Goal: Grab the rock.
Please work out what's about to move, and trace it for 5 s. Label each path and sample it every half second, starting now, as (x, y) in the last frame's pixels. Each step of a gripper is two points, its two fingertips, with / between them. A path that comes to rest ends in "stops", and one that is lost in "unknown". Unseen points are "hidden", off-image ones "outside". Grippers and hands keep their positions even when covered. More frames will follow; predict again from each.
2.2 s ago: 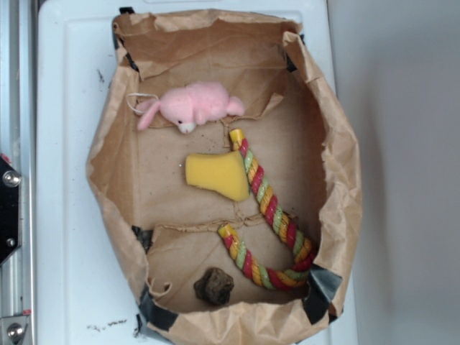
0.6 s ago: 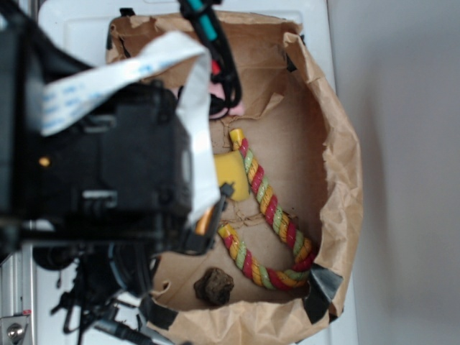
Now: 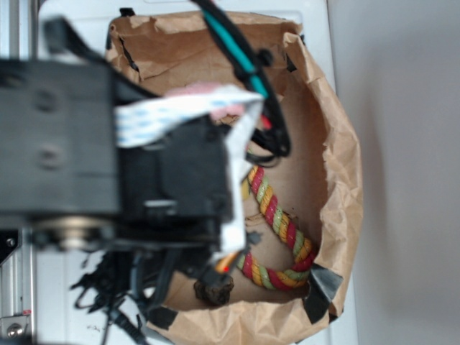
black robot gripper: (167, 234)/(198, 208) (216, 231)/(249, 208) (224, 195)/(255, 167) (215, 166)/(246, 134) (183, 198)/(219, 172) (183, 242)/(222, 224) (185, 261)/(228, 248) (189, 271)/(233, 261) (210, 273)/(254, 265) (233, 260)/(277, 253) (212, 265)/(257, 256)

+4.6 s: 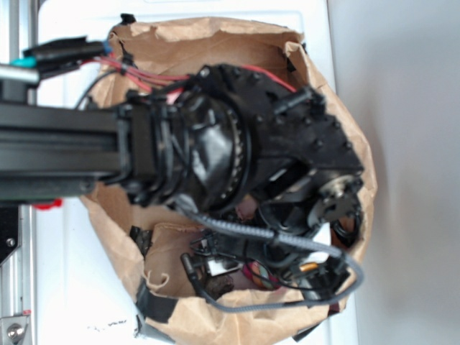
multicolored twisted rope: (269, 227) (269, 227) (269, 227) (269, 227) (269, 228) (270, 231) (271, 234) stops
black robot gripper: (236, 257)/(279, 249) (207, 266)/(251, 258) (189, 275)/(235, 266) (185, 279)/(231, 271) (181, 285)/(228, 276) (186, 291)/(233, 281) (193, 296)/(237, 286) (197, 296)/(237, 287) (198, 295)/(234, 287) (199, 293)/(231, 287) (199, 287)/(229, 281)

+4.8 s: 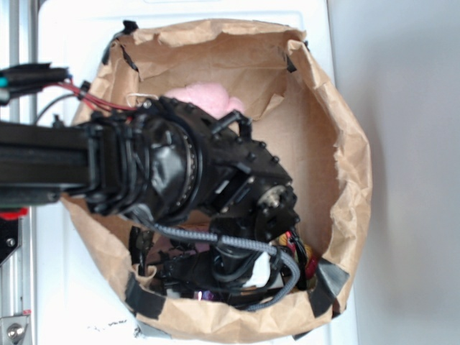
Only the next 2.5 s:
dark brown rock: (213, 290) (213, 277) (212, 264) (211, 251) (204, 208) (198, 167)
black robot gripper: (199, 292)/(229, 287) (199, 281)/(227, 272) (199, 270)/(226, 258) (198, 259)/(224, 243) (196, 221)/(213, 195) (193, 185)/(203, 149)

